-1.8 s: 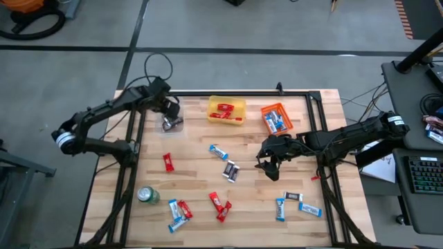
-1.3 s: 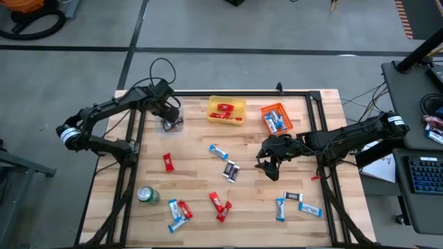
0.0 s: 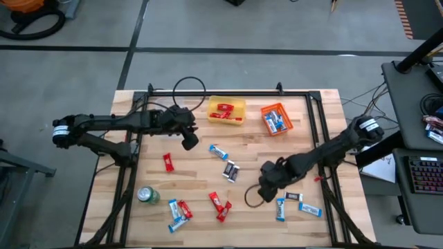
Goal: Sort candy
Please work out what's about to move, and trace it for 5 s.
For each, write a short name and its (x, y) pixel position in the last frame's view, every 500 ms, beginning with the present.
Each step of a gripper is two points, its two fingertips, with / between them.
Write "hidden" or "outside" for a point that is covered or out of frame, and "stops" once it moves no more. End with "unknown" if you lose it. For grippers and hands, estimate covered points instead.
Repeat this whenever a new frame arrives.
blue candy bar: (280, 210) (280, 210) hidden (284, 210) hidden hidden (277, 123) (275, 121) (274, 119) stops
robot's left gripper: (196, 125)/(198, 128) (196, 125)/(198, 128) (197, 124)/(198, 127) (199, 125)/(201, 128) (209, 140)/(210, 144) (208, 147)/(209, 150) (209, 148)/(210, 152) (210, 150)/(211, 154) (212, 153)/(213, 158) (216, 151)/(216, 158) (217, 147)/(216, 154)
robot's right gripper: (269, 191)/(275, 185) (276, 211)/(283, 206) (279, 209)/(287, 205) (281, 208)/(282, 207) (269, 182)/(269, 181) (275, 121)/(275, 121) (271, 116)/(273, 114) (268, 117)/(272, 113) (259, 131)/(262, 126) (250, 157)/(252, 151) (249, 166)/(250, 160)

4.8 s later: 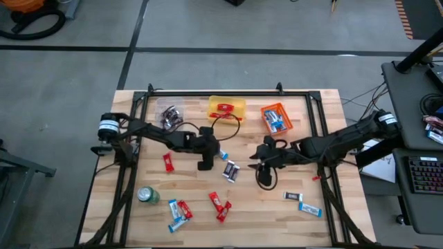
blue candy bar: (219, 152) (219, 152) (228, 161) (233, 166) (234, 168) (235, 169) hidden hidden hidden hidden hidden
robot's left gripper: (217, 147)/(217, 153) (216, 149)/(216, 153) (223, 160)/(223, 160) (228, 167)/(228, 168) (229, 170)/(229, 171) (230, 166)/(229, 170) (218, 152)/(218, 157) (213, 153)/(214, 157) (212, 153)/(214, 157) (206, 154)/(208, 157) (180, 156)/(183, 159)
robot's right gripper: (249, 165)/(250, 159) (248, 168)/(249, 161) (243, 169)/(244, 162) (237, 171)/(238, 164) (236, 170)/(236, 165) (236, 169)/(236, 169) (256, 136)/(257, 135) (275, 115)/(276, 114) (275, 116)/(277, 115) stops

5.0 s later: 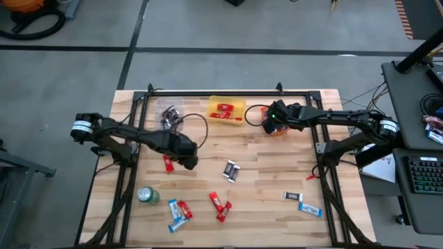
red candy bar: (168, 163) (168, 163) (167, 163) (170, 165) (189, 159) (223, 136) hidden hidden (235, 113) stops
robot's left gripper: (180, 156)/(183, 159) (164, 155)/(168, 156) (164, 159)/(171, 162) (169, 162)/(171, 163) (193, 162)/(193, 162) (224, 129)/(224, 129) (233, 110)/(233, 110) (232, 107)/(232, 107) (229, 105)/(228, 110) (226, 114)/(225, 119) (214, 140)/(214, 145)
robot's right gripper: (272, 118)/(279, 114) (271, 120)/(278, 116) (269, 122)/(276, 118) (268, 122)/(275, 118) (268, 122)/(275, 118) (268, 122)/(275, 118) (268, 122)/(275, 118) (268, 122)/(275, 118) (268, 122)/(274, 118) (263, 138)/(267, 132) (257, 160)/(257, 151)

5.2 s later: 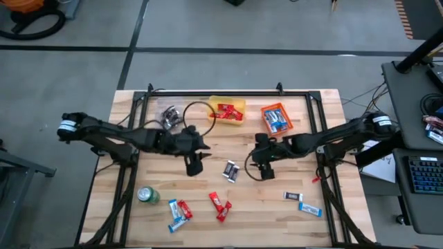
dark brown candy bar: (234, 174) (234, 174) (233, 174) (229, 175) (226, 177) (224, 178) hidden hidden hidden hidden hidden
robot's left gripper: (210, 149)/(211, 154) (206, 151)/(208, 155) (207, 147)/(209, 151) (209, 148)/(211, 152) (219, 165)/(219, 170) (221, 175)/(220, 181) (223, 179)/(222, 185) (219, 178)/(219, 179) (181, 130)/(181, 130) (170, 121)/(171, 121) (171, 121)/(175, 125)
robot's right gripper: (251, 164)/(249, 155) (240, 172)/(238, 163) (237, 175)/(235, 167) (232, 175)/(231, 170) (230, 174)/(230, 174) (231, 182)/(231, 182) (227, 181)/(227, 181) (226, 179)/(225, 176) (225, 171)/(225, 166) stops

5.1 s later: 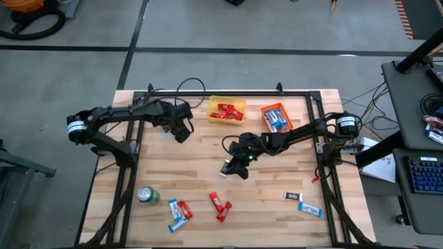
red candy bar: (185, 209) (185, 209) (185, 209) (185, 209) (185, 209) (185, 208) (191, 201) (206, 188) (217, 179) (222, 174) (222, 174)
robot's left gripper: (173, 123)/(177, 127) (183, 145)/(185, 151) (191, 175)/(191, 181) (190, 195)/(189, 201) (186, 203)/(184, 211) (185, 203)/(183, 213) (185, 202)/(185, 204) (206, 189)/(206, 190) (215, 174)/(215, 175) (220, 174)/(220, 175) (219, 174)/(219, 176)
robot's right gripper: (226, 173)/(226, 168) (231, 180)/(231, 175) (242, 184)/(243, 178) (244, 188)/(245, 181) (245, 188)/(245, 182) (245, 188)/(245, 182) (244, 188)/(245, 181) (230, 186)/(229, 178) (223, 181)/(223, 174) (223, 178)/(223, 171) (223, 175)/(223, 174)

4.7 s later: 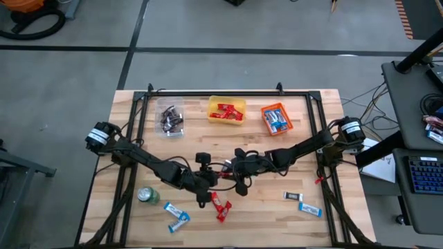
red candy bar: (222, 174) (222, 174) (225, 144) (221, 109) stops
dark brown candy bar: (293, 196) (293, 196) (293, 196) (293, 196) (293, 196) (293, 196) (293, 196) hidden hidden hidden (250, 181)
robot's left gripper: (220, 174)/(220, 176) (219, 174)/(219, 175) (221, 144)/(221, 145) (218, 104)/(219, 105) (216, 104)/(219, 108) (224, 119)/(226, 125) (222, 145)/(223, 150) (220, 152)/(221, 158) (222, 152)/(223, 158) (227, 157)/(228, 163) (231, 167)/(231, 173)
robot's right gripper: (223, 176)/(223, 173) (224, 175)/(224, 171) (237, 167)/(238, 159) (241, 163)/(242, 156) (241, 164)/(242, 156) (251, 164)/(253, 158) (276, 185)/(277, 179) (289, 200)/(290, 192) (289, 197)/(290, 192) (279, 189)/(279, 189) (249, 181)/(249, 180)

